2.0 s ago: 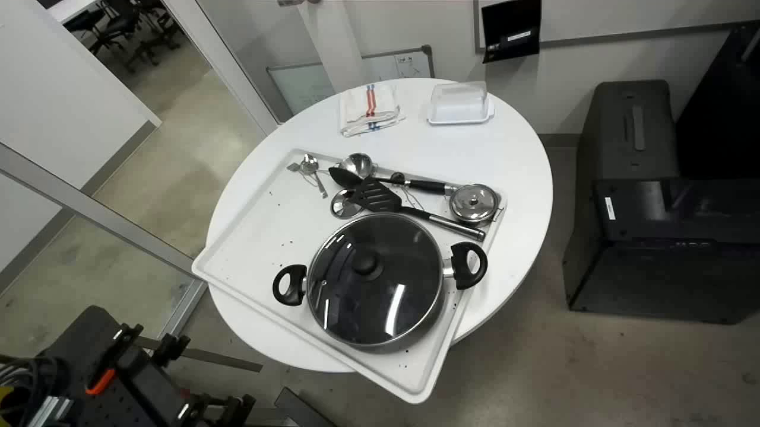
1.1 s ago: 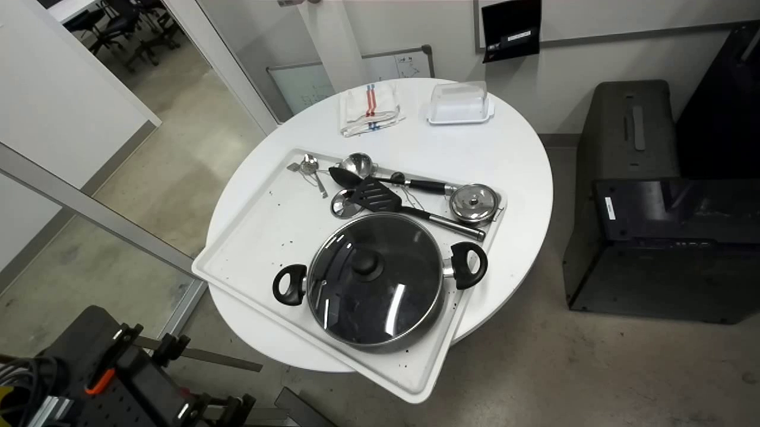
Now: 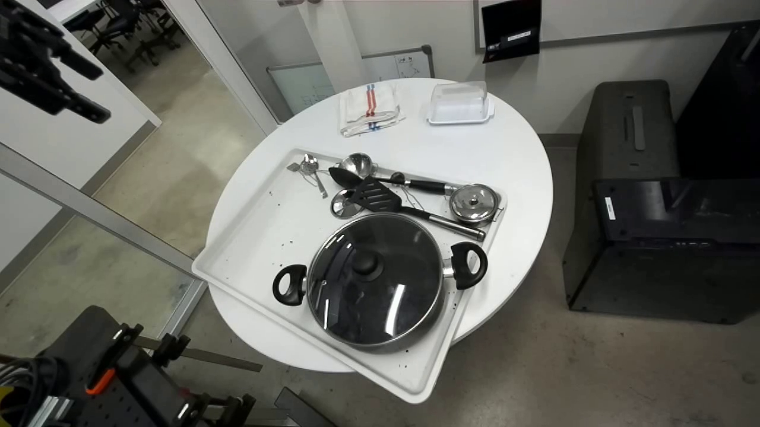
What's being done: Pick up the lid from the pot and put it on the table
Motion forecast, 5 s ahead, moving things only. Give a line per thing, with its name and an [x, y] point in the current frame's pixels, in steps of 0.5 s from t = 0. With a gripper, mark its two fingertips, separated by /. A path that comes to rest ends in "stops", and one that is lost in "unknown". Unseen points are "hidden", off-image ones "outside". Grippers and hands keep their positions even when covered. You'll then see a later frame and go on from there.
gripper: [106, 114]/[98, 75] [175, 151]/[185, 104] [231, 187]/[259, 139] [269, 226]/[309, 185] [304, 244]/[345, 208] [334, 247]/[373, 213] [342, 266]/[383, 235] [347, 281]/[387, 254] [360, 273]/[383, 257] [360, 271]/[382, 256] [359, 264]/[382, 249]

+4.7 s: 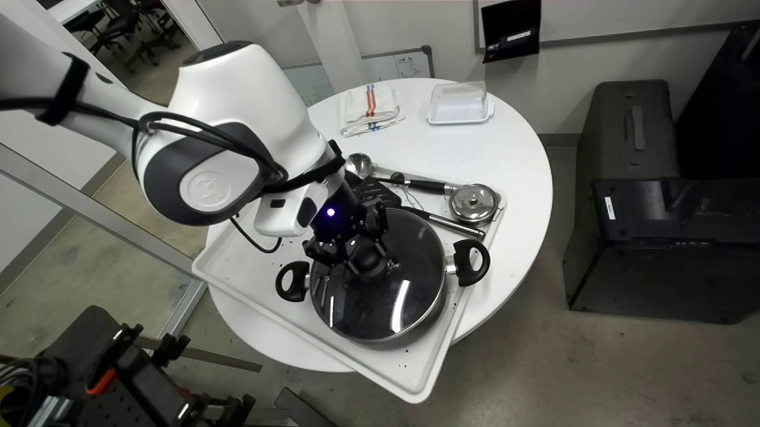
glass lid with black knob: [378, 274] [372, 262] [366, 250] [349, 226] [327, 200] [301, 183] [277, 178] [261, 190] [262, 207] [279, 221] [289, 223]
gripper: [360, 270]/[382, 255] [356, 260]/[380, 244] [344, 248]/[369, 232] [329, 225]/[351, 205] [308, 197]/[324, 175] [284, 178]/[295, 156] [260, 174]/[266, 155] [247, 184]/[249, 167] [251, 205]/[250, 191] [273, 215]/[269, 203] [288, 222]/[282, 211]

